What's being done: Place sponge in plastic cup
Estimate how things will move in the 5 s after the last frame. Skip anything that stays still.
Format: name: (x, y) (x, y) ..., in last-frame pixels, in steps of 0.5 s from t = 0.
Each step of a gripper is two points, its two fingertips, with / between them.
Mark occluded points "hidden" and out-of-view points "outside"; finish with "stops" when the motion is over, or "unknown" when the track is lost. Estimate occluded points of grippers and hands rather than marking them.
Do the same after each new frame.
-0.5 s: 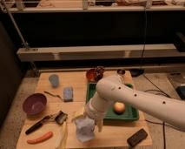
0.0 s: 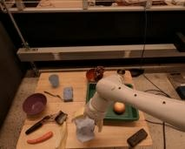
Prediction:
robot's right gripper: (96, 129)/(73, 121) (96, 129)/(73, 121) (96, 129)/(73, 121) (96, 129)/(73, 121) (96, 117)/(73, 111) (90, 92)/(69, 91) (82, 83)/(62, 84) (80, 84)/(61, 87) (78, 86)/(60, 89) (78, 88)/(61, 91) (78, 91)/(61, 94)

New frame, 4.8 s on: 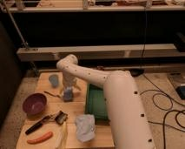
blue sponge: (68, 94) (69, 93) (71, 93) (71, 89) (65, 73) (55, 66) (53, 69) (54, 74) (55, 78) (54, 78) (51, 77)
robot's right gripper: (78, 90)/(61, 93) (78, 92)/(62, 94) (73, 94)/(66, 95) (72, 87)/(67, 88) (64, 72)/(58, 72) (54, 66)/(48, 66) (53, 70)/(47, 70) (54, 75)/(48, 75) (57, 79)/(48, 79) (61, 79)/(43, 79) (58, 74)/(39, 75)

